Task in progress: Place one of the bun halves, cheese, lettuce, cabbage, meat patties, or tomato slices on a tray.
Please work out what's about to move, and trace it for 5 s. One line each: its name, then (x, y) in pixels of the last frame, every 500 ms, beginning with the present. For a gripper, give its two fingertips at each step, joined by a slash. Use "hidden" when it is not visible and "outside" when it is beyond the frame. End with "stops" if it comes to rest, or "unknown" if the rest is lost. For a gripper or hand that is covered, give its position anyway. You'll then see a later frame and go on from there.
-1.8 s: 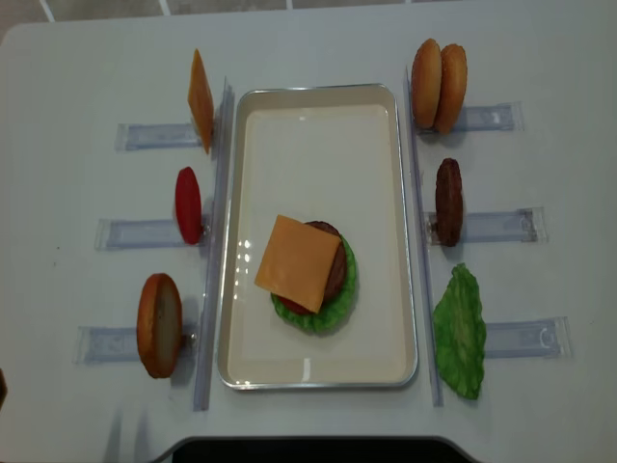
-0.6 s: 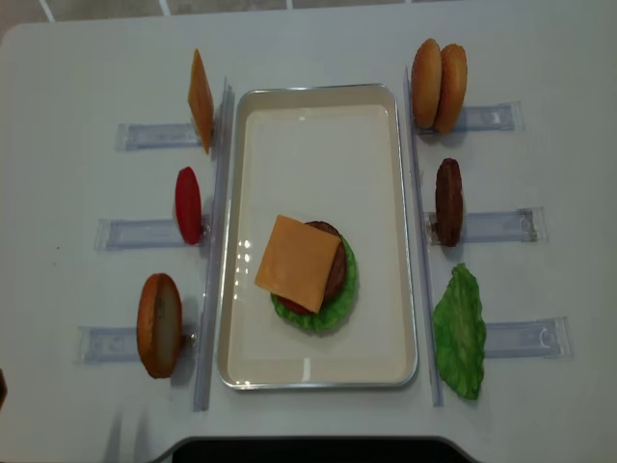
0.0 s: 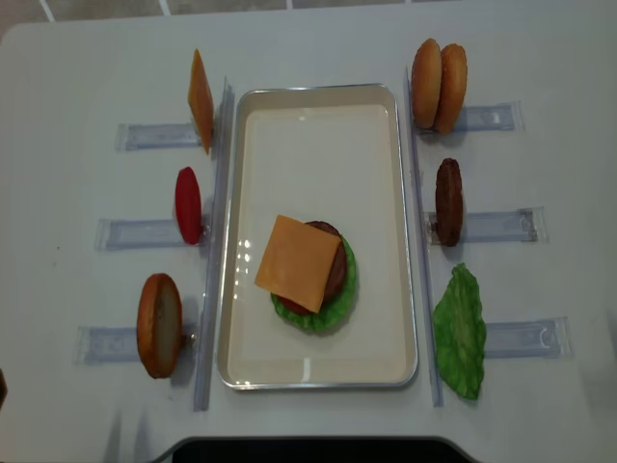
black robot gripper: outside outside (602, 89)/(615, 85) (587, 69)/(611, 64) (561, 30)/(590, 24) (527, 20)/(554, 13) (488, 33)/(514, 25) (457, 42)/(484, 34) (439, 48)/(474, 39) (423, 52)/(463, 45) (416, 53)/(456, 48)

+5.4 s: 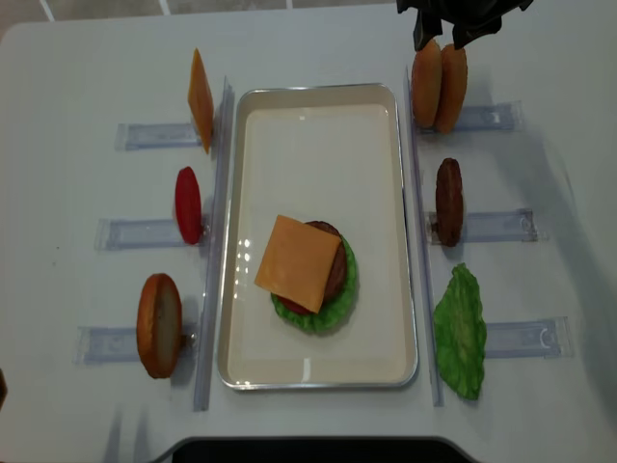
sesame top bun: (426, 83) (426, 83) (426, 83) (425, 83) (424, 83) (424, 83) (425, 82) (428, 76) (444, 43) (462, 36) (486, 21)
black robot gripper: (417, 50)/(457, 48) (412, 68)/(448, 66) (408, 72)/(446, 70) (416, 74)/(443, 70) (420, 74)/(440, 70) (421, 74)/(440, 69) (422, 75)/(440, 69) (426, 69)/(443, 64) (443, 34)/(461, 31) (459, 26)/(477, 22) outside

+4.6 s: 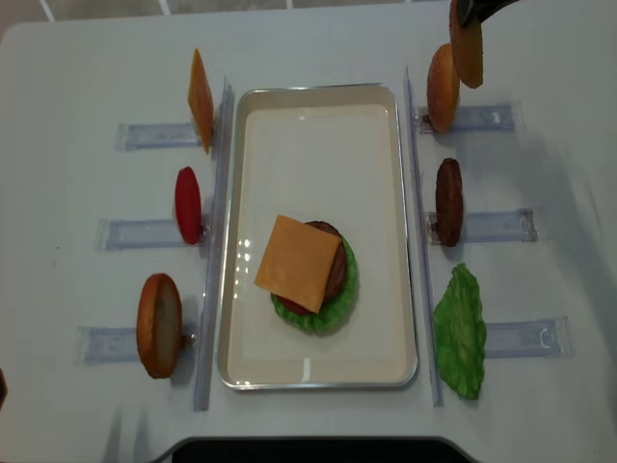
sesame top bun: (467, 37) (493, 16) (529, 26) (555, 102) (532, 154) (512, 189) (502, 197) (498, 196) (479, 186) (421, 194) (312, 257)
black robot gripper: (463, 27)/(481, 22) outside outside (551, 92)/(568, 90) (518, 144)/(536, 147) (497, 177)/(514, 184) (492, 183)/(507, 192) (493, 184)/(505, 185) (483, 176)/(494, 167) (425, 184)/(436, 176) (296, 256)/(307, 248)

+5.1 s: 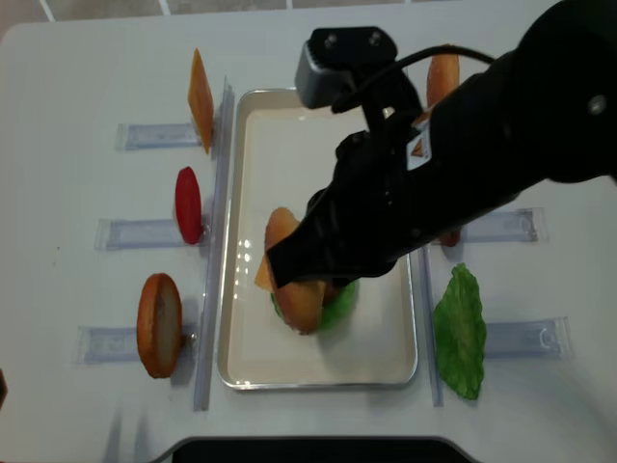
sesame top bun: (294, 270) (237, 256) (278, 216) (280, 232) (285, 219) (300, 228) (304, 246) (298, 256) (293, 255) (290, 229) (291, 237)
black robot gripper: (272, 271)/(283, 263) (218, 252)/(233, 249) (266, 203)/(280, 209) (280, 226)/(294, 227) (292, 217)/(305, 215) (306, 226)/(319, 225) (308, 243)/(322, 241) (302, 249)/(315, 247) (296, 246)/(310, 244) (293, 220)/(308, 217) (293, 225)/(308, 224)

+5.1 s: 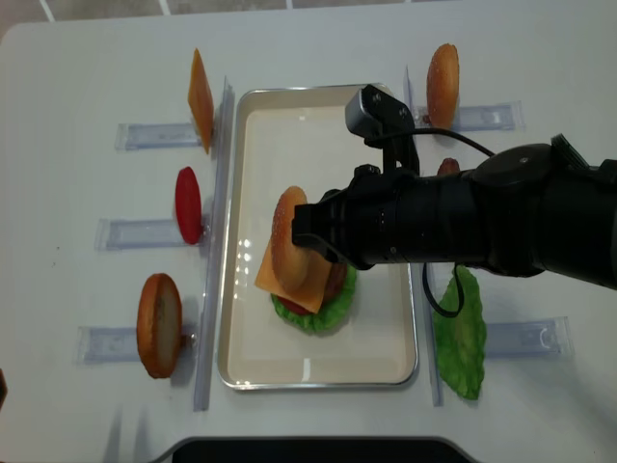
sesame top bun: (291, 239) (291, 239) (291, 239) (303, 237) (313, 241) (316, 251) (315, 256) (313, 256) (313, 253) (314, 252) (317, 245)
black robot gripper: (293, 226)/(308, 226) (292, 228)/(308, 227) (287, 230)/(314, 226) (289, 233)/(319, 235) (301, 245)/(326, 247) (300, 282)/(322, 271) (297, 302)/(321, 287) (295, 319)/(313, 295) (302, 339)/(301, 300) (316, 340)/(309, 288) (326, 315)/(321, 253)

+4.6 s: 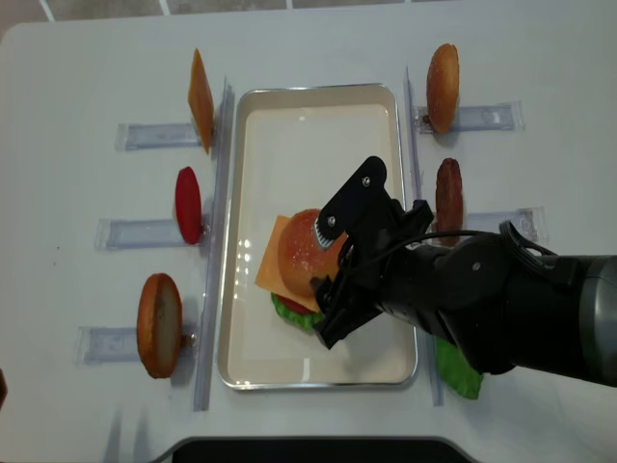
sesame top bun: (314, 253) (318, 242) (321, 231) stops
orange cheese slice: (298, 263) (302, 258) (307, 252) stops
green lettuce leaf: (314, 282) (319, 274) (323, 267) stops
brown meat patty: (314, 262) (318, 255) (322, 247) stops
red tomato slice: (303, 279) (307, 272) (311, 265) stops
black robot gripper: (320, 338)/(314, 283) (328, 306)/(323, 242) (336, 275)/(332, 201) (355, 238)/(357, 168) (370, 225)/(376, 151) (374, 219)/(377, 140) (374, 213)/(372, 131) (408, 202)/(404, 127) (466, 190)/(463, 131) outside outside

